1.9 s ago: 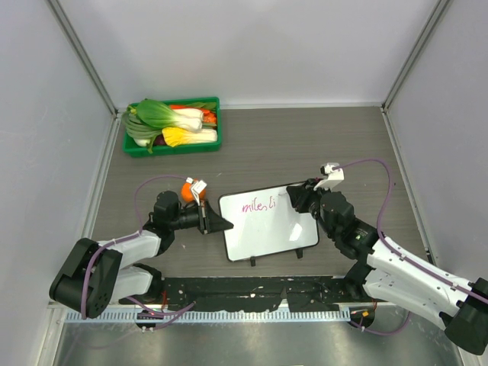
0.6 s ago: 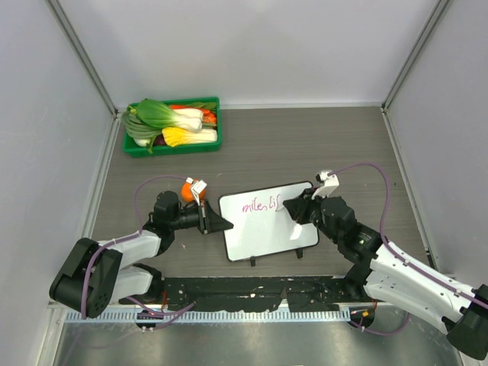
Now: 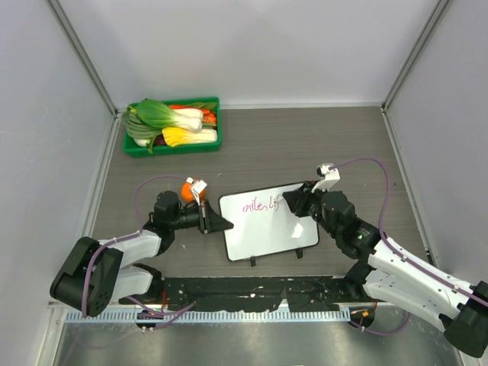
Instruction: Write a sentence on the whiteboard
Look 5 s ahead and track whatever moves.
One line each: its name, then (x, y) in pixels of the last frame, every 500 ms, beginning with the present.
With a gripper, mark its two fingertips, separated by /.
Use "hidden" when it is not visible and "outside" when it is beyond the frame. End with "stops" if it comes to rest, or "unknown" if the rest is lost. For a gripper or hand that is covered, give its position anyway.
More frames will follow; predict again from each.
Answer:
magenta marker pen: (294, 192) (298, 190) (301, 191) (302, 191) (303, 191) (305, 190) (304, 188) (302, 188) (303, 192) (304, 194) (308, 193)
robot's right gripper: (285, 193)/(289, 193) (287, 192)/(291, 192) (291, 191)/(295, 191) (292, 192)/(296, 191) (292, 192)/(296, 192) (296, 191)/(300, 191) (295, 188)/(298, 188) (293, 189)/(297, 189) (294, 193)/(297, 193) (295, 197)/(299, 197) (298, 195)/(301, 195)

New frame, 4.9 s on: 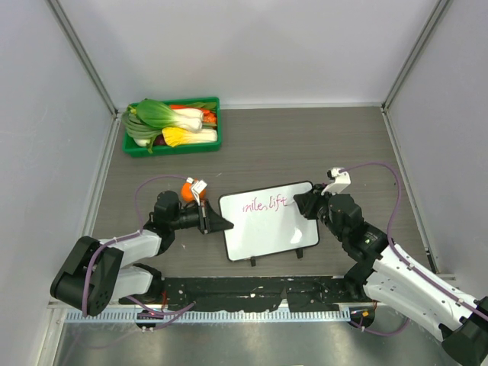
magenta marker pen: (306, 194) (314, 189) (312, 188) (305, 191) (284, 203) (266, 215) (261, 212) stops
robot's right gripper: (297, 196)/(300, 196) (305, 188)/(309, 188) (304, 187)/(308, 187) (295, 192)/(298, 191) (273, 206)/(276, 205) (256, 219)/(260, 217) (251, 216)/(255, 215) stops

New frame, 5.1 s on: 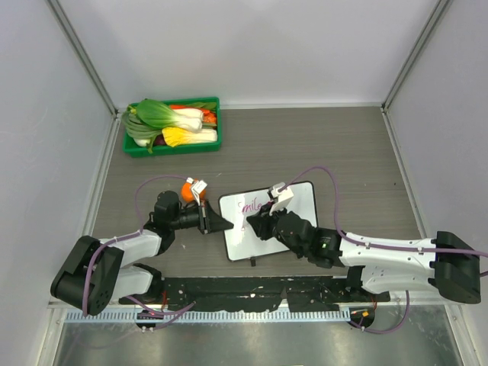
magenta marker pen: (257, 213) (259, 210) (261, 213) (265, 213) (266, 211) (263, 212) (263, 214) (264, 215) (267, 212) stops
robot's right gripper: (249, 217)/(253, 215) (250, 215)/(254, 213) (252, 218)/(256, 216) (258, 216)/(261, 215) (258, 215)/(261, 213) (255, 215)/(259, 213) (254, 218)/(258, 217) (257, 220)/(260, 219) (259, 217)/(262, 216) (260, 210)/(264, 209) (261, 211)/(264, 210)

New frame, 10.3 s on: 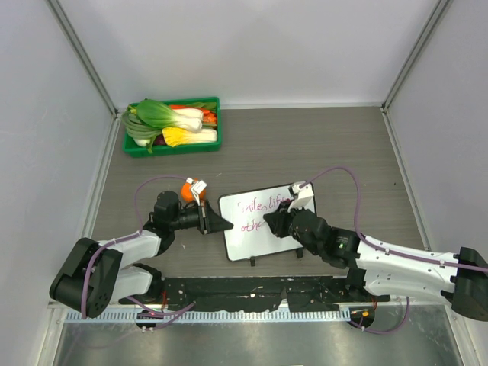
magenta marker pen: (274, 212) (277, 214) (281, 213) (279, 209) (280, 211) (281, 214) (282, 213) (282, 210) (284, 209) (285, 208) (288, 206)
robot's right gripper: (266, 215)/(270, 214) (270, 218)/(273, 218) (273, 216)/(276, 215) (271, 212)/(275, 211) (272, 213)/(276, 212) (273, 217)/(276, 216) (273, 217)/(277, 216) (275, 213)/(278, 212) (276, 211)/(280, 211) (277, 212)/(281, 211) (279, 208)/(283, 207)

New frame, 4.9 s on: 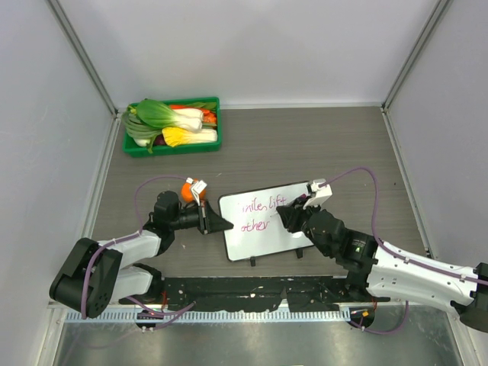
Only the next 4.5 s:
robot's right gripper: (279, 207)/(282, 207) (280, 210)/(284, 209) (280, 211)/(284, 210) (279, 211)/(283, 211) (277, 214)/(281, 213) (282, 216)/(285, 216) (278, 218)/(281, 217) (276, 216)/(280, 215) (274, 207)/(277, 206) (274, 207)/(277, 206)

